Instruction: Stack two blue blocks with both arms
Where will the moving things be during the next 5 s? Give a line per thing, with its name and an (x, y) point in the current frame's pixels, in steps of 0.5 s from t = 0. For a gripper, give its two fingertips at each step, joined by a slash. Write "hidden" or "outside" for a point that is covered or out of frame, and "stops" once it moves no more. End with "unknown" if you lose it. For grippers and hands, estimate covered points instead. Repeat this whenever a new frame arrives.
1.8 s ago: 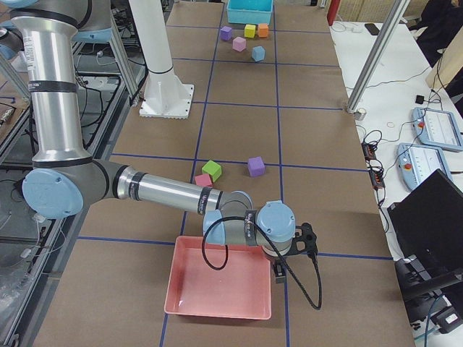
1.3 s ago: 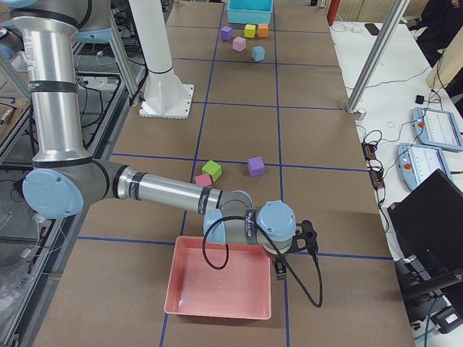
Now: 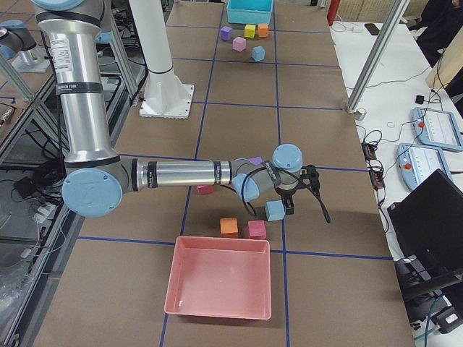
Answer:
robot's right gripper: (282, 188)/(287, 210) (275, 184)/(281, 204) (273, 188)/(282, 206) (275, 192)/(285, 210) (272, 199)/(283, 217) (272, 198)/(283, 215) (272, 199)/(283, 216) (273, 201)/(283, 218) (273, 203)/(283, 218) (275, 207)/(281, 217) (280, 199)/(286, 210)

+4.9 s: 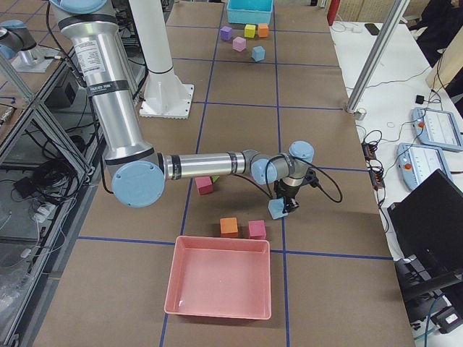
light blue block: (278, 208) (271, 175) (264, 142) (257, 108) (251, 102) (246, 99) (241, 100) stops
robot's left gripper: outside outside outside outside (280, 5)/(280, 10) (277, 24)/(279, 29) (275, 30)/(278, 35) (273, 32)/(277, 38) (270, 33)/(274, 39) (263, 34)/(268, 40) (262, 42)/(266, 49)
robot's right gripper: (278, 202)/(284, 212) (288, 175)/(294, 185) (277, 120)/(279, 129) (259, 102)/(259, 110) (253, 99)/(253, 107) (247, 95)/(246, 102) (242, 96)/(241, 103) (242, 96)/(241, 104) (248, 93)/(248, 104) (261, 100)/(262, 113) (266, 105)/(269, 118)

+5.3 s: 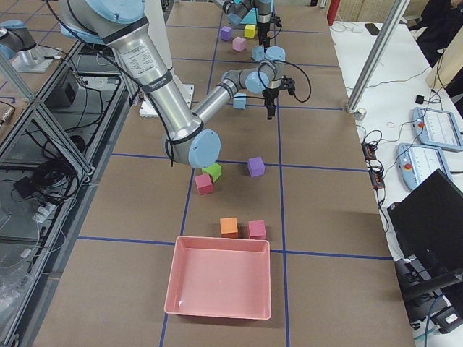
light blue block: (258, 54) (258, 54) (258, 54) (258, 54) (258, 54) (258, 54) (260, 54) (262, 55) (260, 60) (256, 69) (250, 77)
robot's left gripper: (261, 45)/(265, 52) (259, 47)/(263, 54) (258, 48)/(262, 56) (257, 49)/(261, 57) (257, 49)/(261, 57) (257, 51)/(260, 57) (258, 52)/(260, 57) (259, 53)/(261, 58) (265, 57)/(267, 62) (259, 69)/(259, 74) (248, 78)/(246, 83)
robot's right gripper: (266, 106)/(269, 119) (270, 108)/(273, 121) (290, 129)/(297, 144) (304, 155)/(313, 174) (311, 172)/(322, 193) (313, 177)/(325, 199) (314, 189)/(326, 211) (311, 199)/(323, 222) (309, 206)/(320, 230) (309, 211)/(319, 236) (309, 214)/(320, 238)

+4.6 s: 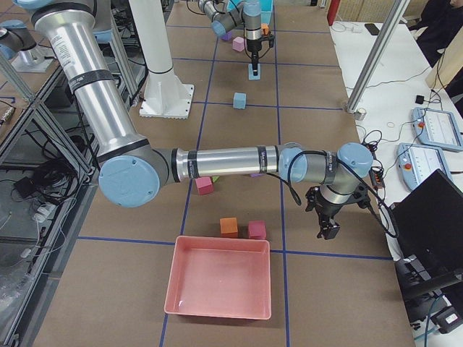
light blue block: (255, 72) (249, 78) (244, 84) (242, 87) (242, 88) (242, 89) (241, 90) stops
robot's left gripper: (257, 71)/(256, 76) (246, 79)/(244, 84) (246, 84)/(243, 90) (247, 87)/(244, 93) (247, 87)/(244, 94) (247, 88)/(244, 94) (245, 88)/(243, 95) (243, 89)/(241, 96) stops

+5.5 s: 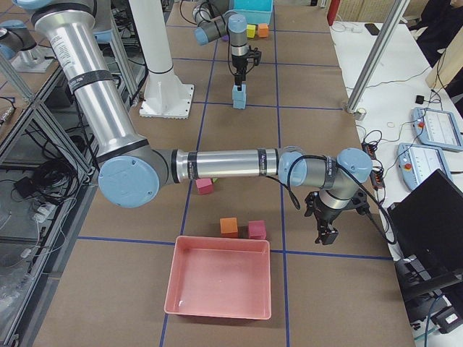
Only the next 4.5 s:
robot's left gripper: (244, 82)/(240, 91) (262, 52)/(259, 60) (280, 10)/(276, 16) outside outside stops
robot's right gripper: (307, 217)/(318, 242) (307, 217)/(318, 241) (306, 217)/(316, 242) (308, 213)/(318, 237) (311, 204)/(320, 228) (310, 203)/(320, 227) (311, 203)/(322, 226) (308, 210)/(320, 233) (296, 212)/(307, 235) (275, 213)/(284, 236)

